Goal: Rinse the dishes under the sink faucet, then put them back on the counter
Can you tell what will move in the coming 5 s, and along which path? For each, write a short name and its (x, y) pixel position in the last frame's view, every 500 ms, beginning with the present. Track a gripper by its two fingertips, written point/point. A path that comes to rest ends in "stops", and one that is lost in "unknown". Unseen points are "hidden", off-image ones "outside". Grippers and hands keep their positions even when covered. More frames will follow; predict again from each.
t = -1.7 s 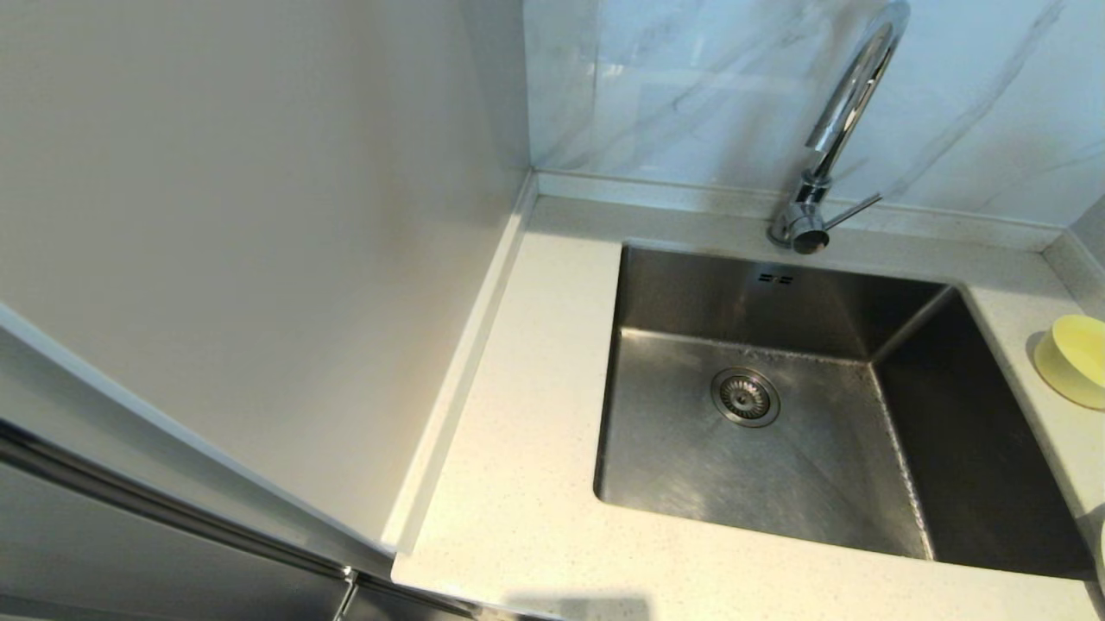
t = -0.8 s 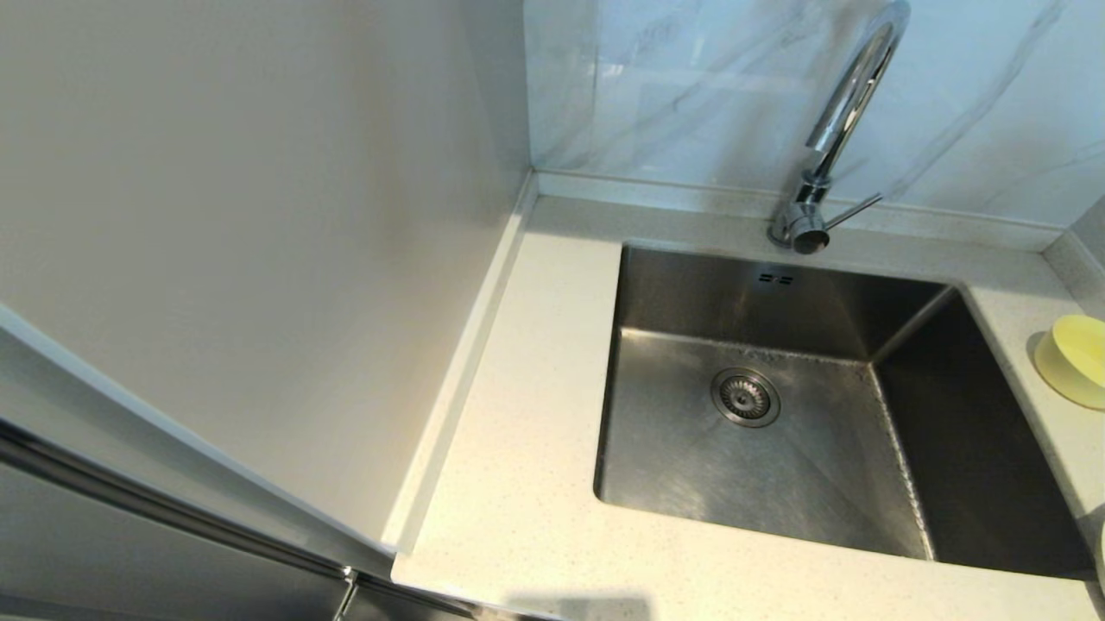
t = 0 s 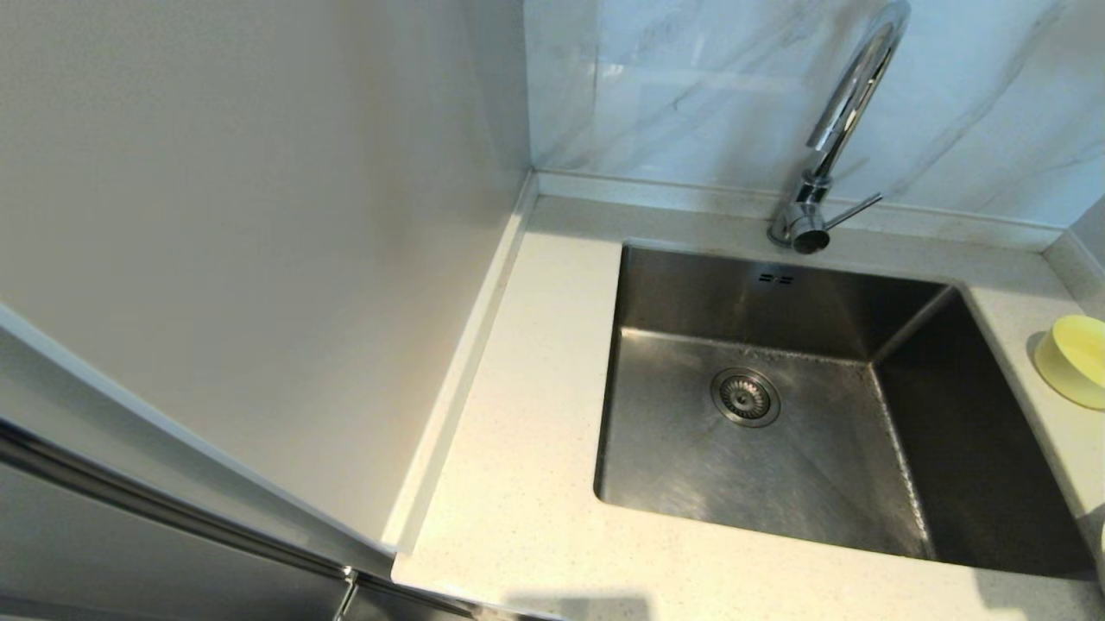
robot's right gripper: outside outside (1055, 152)/(1057, 153) (992, 132)/(994, 134) (937, 159)/(938, 160) (909, 157)/(910, 158) (891, 187)/(892, 187) (899, 202)/(900, 203) (1019, 171)/(1020, 171) outside outside

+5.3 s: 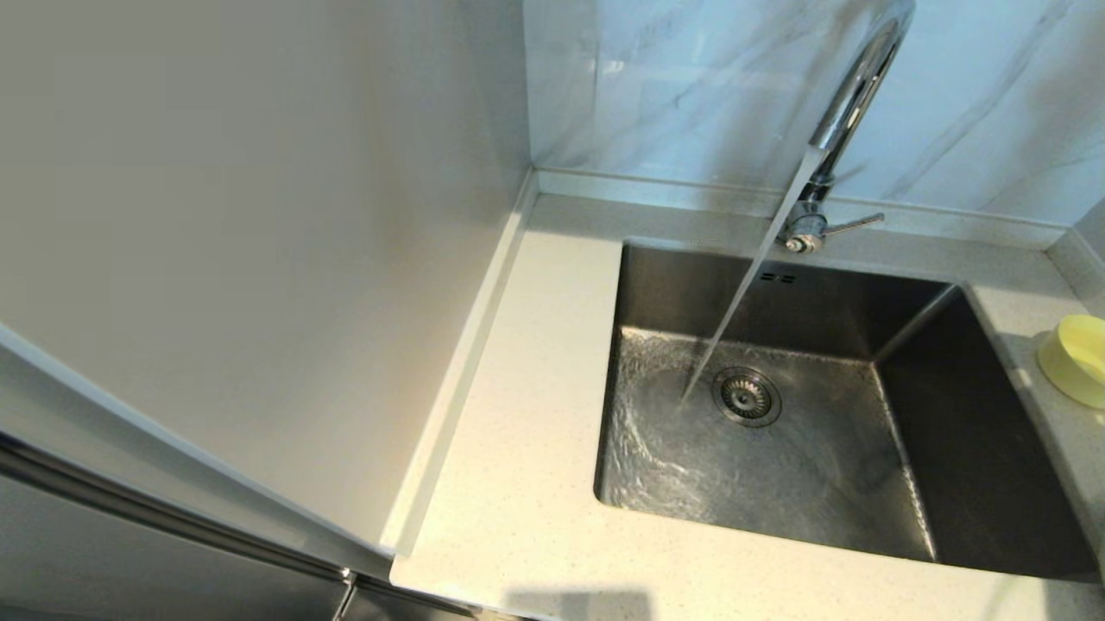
yellow bowl: (1084, 362) (1084, 362) (1084, 362) (1084, 362) (1084, 362) (1084, 362) (1084, 362) (1085, 362) (1081, 356) (1056, 335) (999, 323)
robot's right gripper: outside outside outside (1091, 369)/outside (1081, 369)/outside (1047, 373)/outside (1019, 345)/(1097, 340) (1021, 357)/(1088, 354) (1048, 359)/(1051, 359) (1011, 330)/(1012, 330) (980, 322)/(980, 322)

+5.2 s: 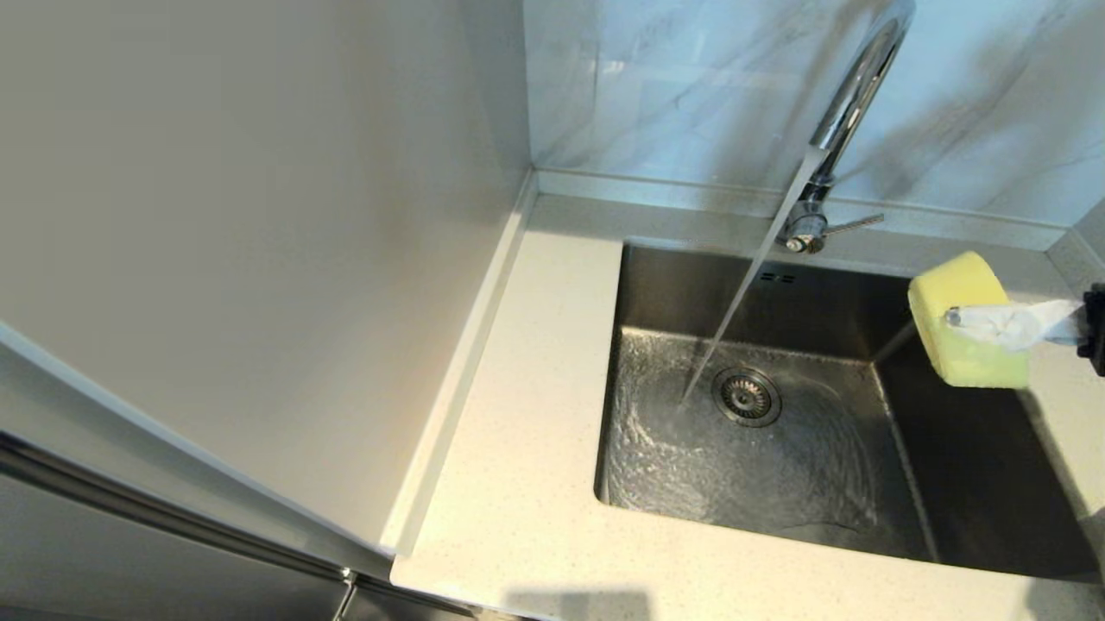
yellow bowl: (970, 321) (899, 324) (842, 322) (785, 306) (773, 291) (761, 277) (757, 264) (801, 265) (844, 255) (887, 241) (960, 154)
robot's right gripper: (952, 316)/(953, 316) (890, 323)/(890, 322) (818, 327)/(818, 325) (759, 310)/(760, 309) (739, 287)/(740, 286) (720, 269)/(721, 268) (718, 274)/(719, 273) (770, 269)/(772, 269) (801, 254)/(803, 254) (873, 204)/(875, 205) (977, 103)/(976, 106)

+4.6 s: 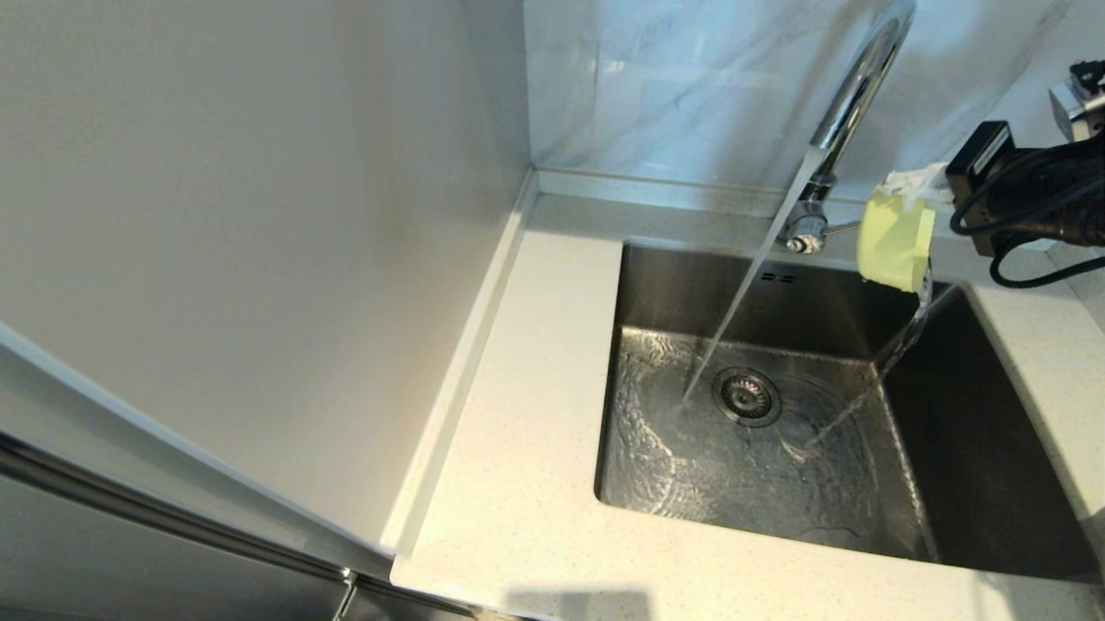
yellow bowl: (896, 238) (975, 133) (1015, 146) (1046, 128) (1059, 166) (1041, 348) (1074, 423) (1089, 379) (1100, 347) (1102, 335) (1094, 344)
robot's right gripper: (888, 187)/(889, 188) (1010, 83)/(1008, 86) (1073, 104)/(1070, 106) outside (1102, 146)/(1099, 149) (1053, 288)/(1052, 291) (1051, 353)/(1052, 356) (1061, 340)/(1063, 339) (1063, 375)/(1065, 375) (1067, 349)/(1068, 349) (1064, 360)/(1068, 358)

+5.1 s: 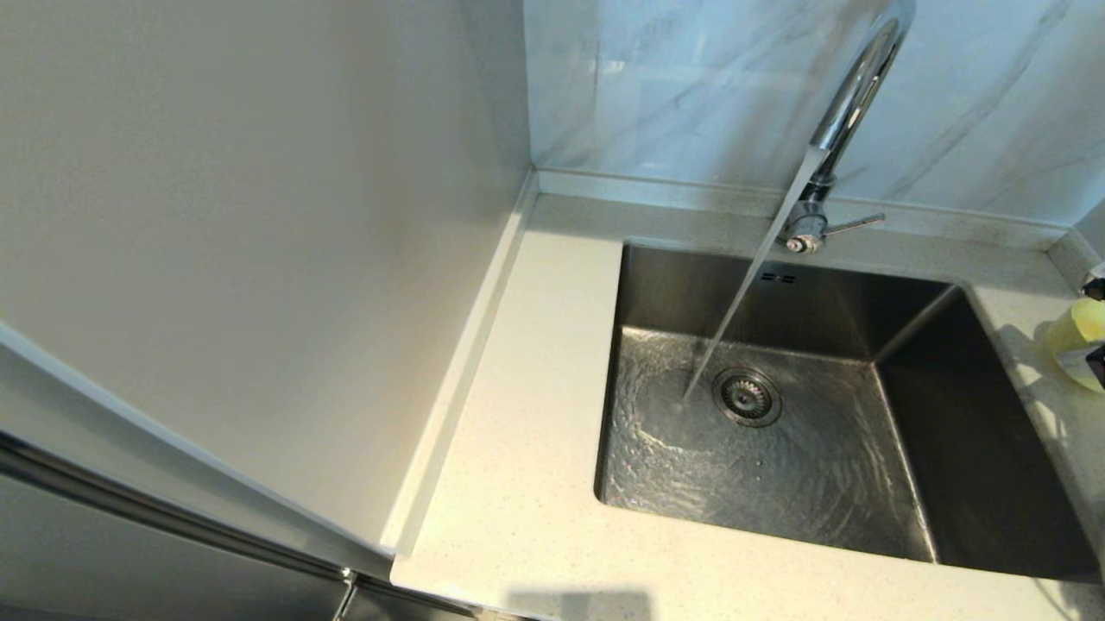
robot's right gripper: (1061, 362)/(1071, 357) (1046, 362)/(1091, 337) (1079, 339)/outside outside outside (856, 320)/outside outside outside outside outside outside

